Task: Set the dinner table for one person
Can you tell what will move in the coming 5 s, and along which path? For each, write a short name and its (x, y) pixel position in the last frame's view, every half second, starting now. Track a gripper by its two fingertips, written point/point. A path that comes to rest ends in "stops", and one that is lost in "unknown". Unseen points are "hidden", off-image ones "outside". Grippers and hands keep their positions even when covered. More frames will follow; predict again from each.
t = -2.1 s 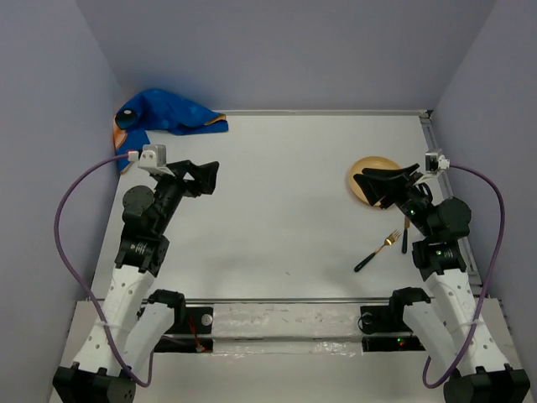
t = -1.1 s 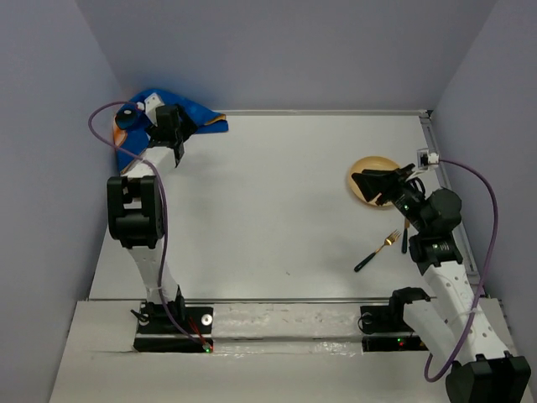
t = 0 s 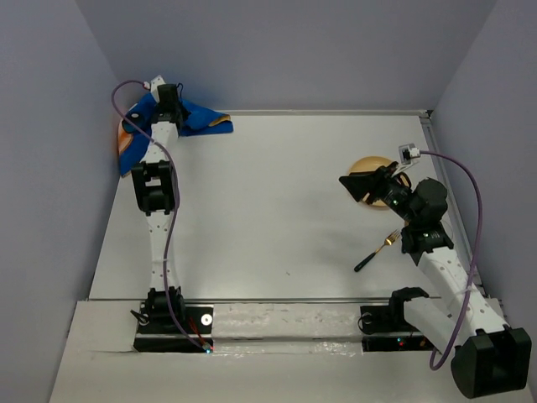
blue Mickey Mouse placemat: (166, 125) (226, 122) (254, 135) (261, 150) (267, 154) (267, 154) (267, 153) (268, 152) (271, 150) (272, 152) (275, 152)
robot's left gripper: (182, 114)/(182, 114) (217, 79)/(217, 79) (242, 118)/(242, 118) (265, 98)/(286, 92) (215, 54)/(241, 47) (178, 19)/(208, 5) (150, 107)/(179, 96) (189, 184)/(206, 170) (216, 179)/(224, 162) (223, 163)/(227, 150) (227, 157)/(229, 147)
robot's right gripper: (339, 178)/(347, 175) (325, 172)/(339, 170) (318, 171)/(337, 168) (291, 194)/(304, 190) (275, 204)/(292, 198) (273, 201)/(286, 197) (276, 200)/(281, 198) (285, 194)/(285, 194) (289, 185)/(289, 185) (292, 192)/(292, 192) (296, 189)/(296, 189)

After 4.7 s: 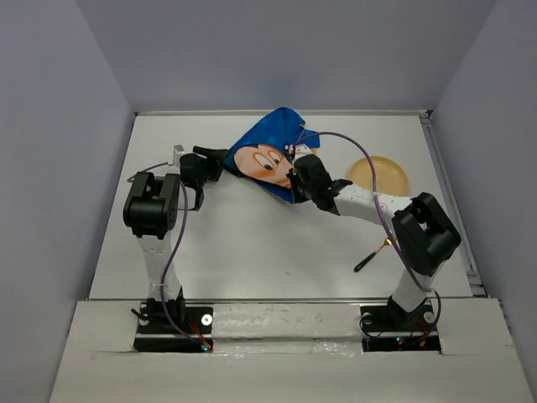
blue Mickey Mouse placemat: (273, 153) (277, 151) (256, 170) (247, 167) (255, 143) (260, 133) (263, 171) stops
robot's left gripper: (224, 161)/(227, 150) (229, 153)/(229, 153) (216, 119)/(216, 119) (205, 105)/(205, 105) (209, 45)/(209, 45) (190, 156)/(213, 146) (177, 191)/(196, 175) (167, 207)/(179, 193) (174, 195)/(177, 190) (174, 197)/(174, 197) (169, 209)/(177, 199)
robot's right gripper: (292, 191)/(292, 191) (298, 185)/(298, 185) (316, 169)/(316, 169) (325, 130)/(325, 130) (328, 71)/(328, 71) (313, 179)/(313, 179) (320, 226)/(327, 223) (311, 219)/(316, 217) (302, 223)/(306, 221) (306, 217)/(311, 215) (304, 218)/(310, 216)

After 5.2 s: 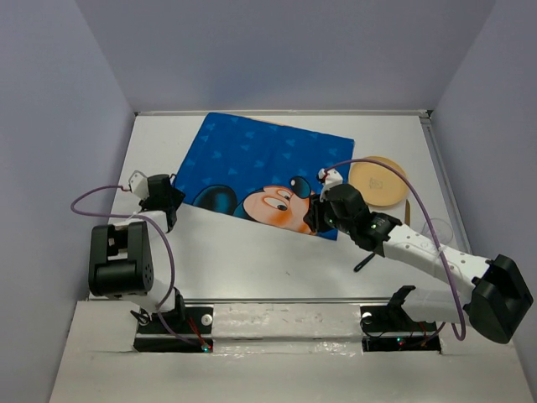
blue Mickey Mouse placemat: (263, 174) (263, 174) (261, 181) (263, 184) (264, 188) (266, 194) (270, 199) stops
yellow plate: (378, 181) (378, 181) (378, 181) (378, 181) (378, 181) (378, 181) (378, 181) (378, 181) (379, 181) (382, 185) (361, 170)
robot's left gripper: (168, 205)/(176, 194) (172, 195)/(172, 195) (171, 211)/(171, 211) (172, 219)/(172, 219) (175, 221)/(175, 221) (180, 223)/(180, 223) (186, 226)/(189, 223) (173, 207)/(190, 192) (180, 177)/(207, 179) (186, 181)/(214, 187) (184, 181)/(212, 186)
robot's right gripper: (304, 218)/(309, 216) (304, 217)/(310, 215) (308, 216)/(319, 214) (344, 212)/(355, 215) (343, 221)/(345, 222) (351, 229)/(351, 229) (357, 234)/(357, 234) (350, 219)/(364, 224) (348, 177)/(354, 178) (353, 184)/(353, 184) (338, 170)/(338, 170)

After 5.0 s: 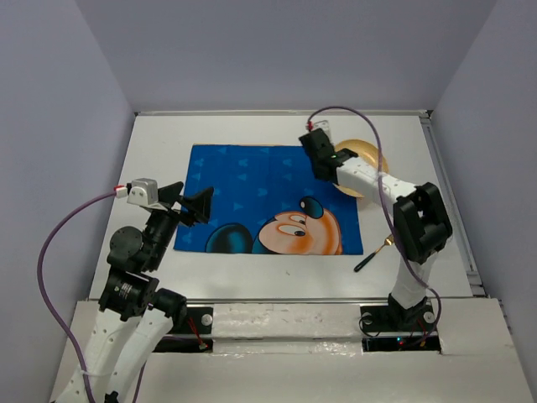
yellow plate: (359, 168) (279, 187) (272, 188) stops
clear drinking glass: (435, 236) (435, 236) (435, 236) (435, 236) (435, 236) (434, 236) (432, 234) hidden (334, 150) stops
robot's left gripper: (183, 182)/(211, 186) (165, 186)/(195, 183) (156, 190)/(186, 183) (154, 191)/(184, 184) (157, 195)/(185, 193) (159, 199)/(185, 201) (160, 200)/(186, 202) (167, 197)/(195, 199) (169, 195)/(197, 195) stops
robot's right gripper: (327, 169)/(327, 169) (255, 201)/(255, 201) (249, 202)/(249, 202) (261, 199)/(274, 193) (413, 192)/(424, 203) (433, 214)/(443, 225) (427, 225)/(427, 225) (366, 156)/(366, 156) (326, 147)/(326, 147) (325, 148)/(326, 148) (327, 149)/(341, 148)

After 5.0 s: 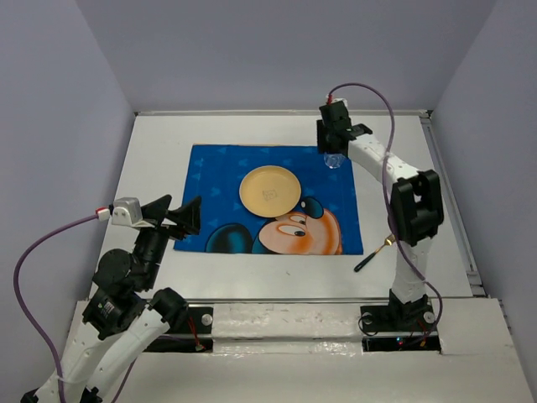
gold knife with dark handle: hidden (406, 227) (410, 225) (414, 222) (386, 209) (340, 190) (316, 202) (316, 197) stops
robot's left gripper: (170, 194)/(199, 195) (164, 199)/(190, 204) (163, 201)/(188, 207) (163, 201)/(188, 207) (163, 201)/(188, 207) (167, 198)/(194, 202) (172, 195)/(200, 197) (174, 194)/(202, 197) (174, 194)/(202, 196) (182, 190)/(210, 192) (255, 198)/(278, 205)
robot's right gripper: (328, 149)/(341, 148) (408, 214)/(414, 219) (403, 231)/(410, 236) (409, 227)/(410, 228) (426, 225)/(426, 225) (350, 179)/(351, 180) (317, 204)/(318, 204) (319, 197)/(319, 197) (314, 199)/(320, 199) (314, 186)/(324, 187) (370, 156)/(382, 159)

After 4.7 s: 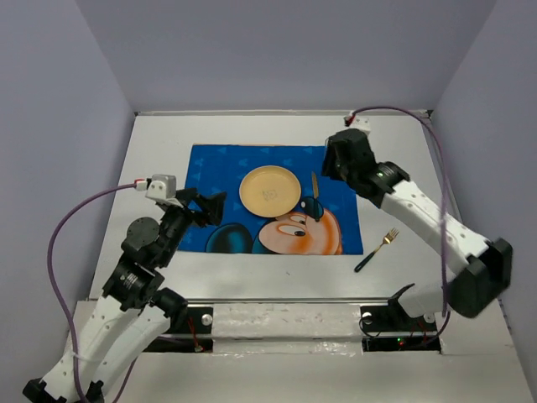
gold fork with dark handle: (377, 249) hidden hidden hidden hidden hidden (261, 164) (225, 188) (223, 194) (224, 197) (223, 201)
robot's left gripper: (197, 188)/(225, 192) (298, 211)/(322, 223) (367, 242)/(383, 259) (365, 246)/(377, 261) (372, 255)/(375, 259) (367, 249)/(369, 251) (278, 173)/(280, 174) (214, 192)/(216, 192) (221, 199)/(223, 199) (224, 202)/(227, 201) (221, 206)/(224, 205)
robot's right gripper: (326, 163)/(337, 165) (392, 159)/(403, 161) (395, 172)/(406, 173) (389, 178)/(399, 178) (384, 177)/(395, 178) (386, 177)/(396, 178) (380, 179)/(389, 180) (343, 193)/(351, 192) (339, 192)/(347, 191) stops

